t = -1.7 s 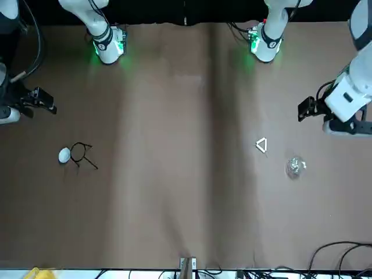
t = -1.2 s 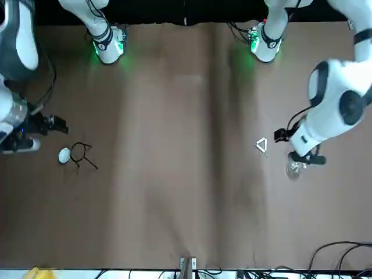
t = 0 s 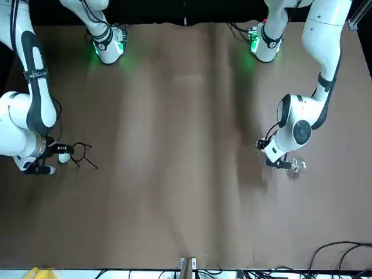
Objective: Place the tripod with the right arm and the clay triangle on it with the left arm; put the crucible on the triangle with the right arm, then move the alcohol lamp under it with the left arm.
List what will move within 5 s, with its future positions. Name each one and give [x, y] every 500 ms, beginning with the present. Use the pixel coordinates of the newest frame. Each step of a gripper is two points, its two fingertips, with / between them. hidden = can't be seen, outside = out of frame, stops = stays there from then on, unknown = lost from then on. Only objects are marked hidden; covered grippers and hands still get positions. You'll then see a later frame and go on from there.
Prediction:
black metal tripod: [82, 155] [82, 155] [82, 155] [86, 159] [107, 161] [145, 155] [168, 150] [179, 150] [190, 151] stops
white clay triangle: [262, 145] [262, 145] [262, 145] [262, 145] [262, 145] [262, 145] [263, 146] [265, 147] [267, 148] [253, 145] [235, 143]
left gripper: [73, 149]/[73, 152] [75, 151]/[74, 154] [76, 153]/[75, 155] [79, 155]/[78, 158] [102, 155]/[101, 158] [143, 147]/[142, 150] [168, 142]/[167, 145] [181, 142]/[179, 145] [194, 142]/[192, 145] [191, 146]/[189, 150] [172, 152]/[170, 156]
right gripper: [258, 148]/[257, 144] [260, 146]/[259, 142] [260, 145]/[260, 142] [261, 145]/[260, 142] [261, 144]/[260, 142] [260, 144]/[260, 142] [262, 144]/[262, 142] [264, 144]/[264, 142] [266, 144]/[266, 142] [251, 141]/[251, 139] [233, 138]/[233, 136]

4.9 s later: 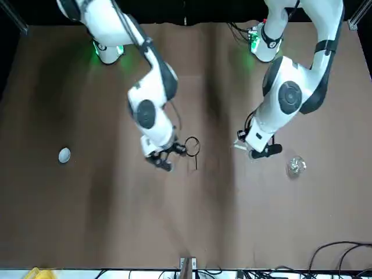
white clay triangle: [241, 144] [219, 141] [197, 138] [194, 141] [192, 142] [192, 143] [192, 145] stops
white crucible: [65, 155] [65, 155] [65, 155] [65, 155] [65, 155] [65, 155] [65, 155] [65, 156] [75, 159] [108, 156] [154, 145]
left gripper: [187, 150]/[185, 154] [131, 158]/[130, 161] [76, 165]/[75, 169] [62, 164]/[62, 167] [57, 160]/[56, 163] [62, 155]/[62, 157] [64, 154]/[64, 156] [63, 155]/[63, 158] [72, 159]/[72, 162] [104, 155]/[104, 158] [150, 144]/[149, 147]
right gripper: [239, 139]/[239, 137] [216, 136]/[216, 134] [194, 133]/[194, 131] [191, 136]/[191, 134] [189, 138]/[189, 136] [188, 139]/[188, 136] [188, 141]/[188, 138] [188, 143]/[188, 139] [209, 150]/[208, 145] [248, 154]/[248, 150] [275, 159]/[275, 154]

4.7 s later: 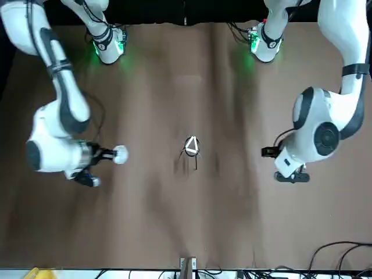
white crucible: [120, 155] [169, 142] [190, 137] [191, 141] [191, 143] stops
left gripper: [116, 153]/[116, 156] [165, 140]/[164, 143] [187, 135]/[186, 138] [188, 138]/[187, 141] [188, 140]/[187, 143] [188, 142]/[187, 145] [189, 144]/[188, 147] [190, 146]/[188, 150] [189, 148]/[187, 153] [158, 152]/[157, 157] [116, 148]/[115, 152]
right gripper: [262, 155]/[262, 151] [281, 160]/[281, 156] [290, 164]/[289, 160] [298, 165]/[298, 161] [305, 166]/[304, 161] [309, 164]/[309, 159] [321, 164]/[322, 156] [328, 175]/[322, 159] [328, 181]/[319, 159] [313, 177]/[306, 155] [307, 177]/[301, 156]

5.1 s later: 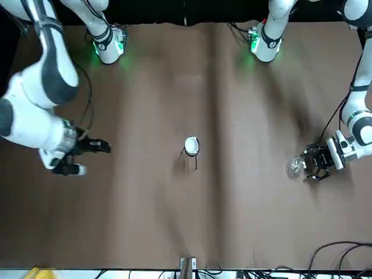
glass alcohol lamp: [296, 167] [287, 167] [279, 168] [269, 167] [235, 159] [217, 155] [212, 155] [209, 155] [207, 156] [206, 158] [205, 158]
left gripper: [110, 147]/[110, 152] [95, 133]/[94, 137] [79, 118]/[78, 122] [65, 105]/[63, 109] [65, 104]/[64, 108] [66, 105]/[65, 109] [66, 106]/[64, 110] stops
right gripper: [306, 177]/[300, 156] [293, 178]/[288, 157] [280, 178]/[277, 157] [266, 178]/[264, 158] [231, 169]/[232, 149] [213, 164]/[215, 146] [209, 164]/[211, 145] [206, 164]/[208, 144] [208, 167]/[209, 146] [214, 170]/[215, 150] [214, 168]/[214, 153]

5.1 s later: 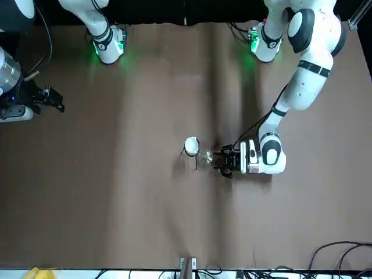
glass alcohol lamp: [205, 158] [202, 155] [198, 153] [192, 151] stops
right gripper: [213, 168]/[213, 153] [208, 163]/[208, 149] [202, 158]/[203, 145] [197, 157]/[199, 142] [205, 164]/[207, 145] [226, 178]/[226, 154] [242, 180]/[241, 153] [259, 173]/[255, 147] [276, 146]/[273, 129] [294, 120]/[292, 112] [299, 111]/[297, 106]

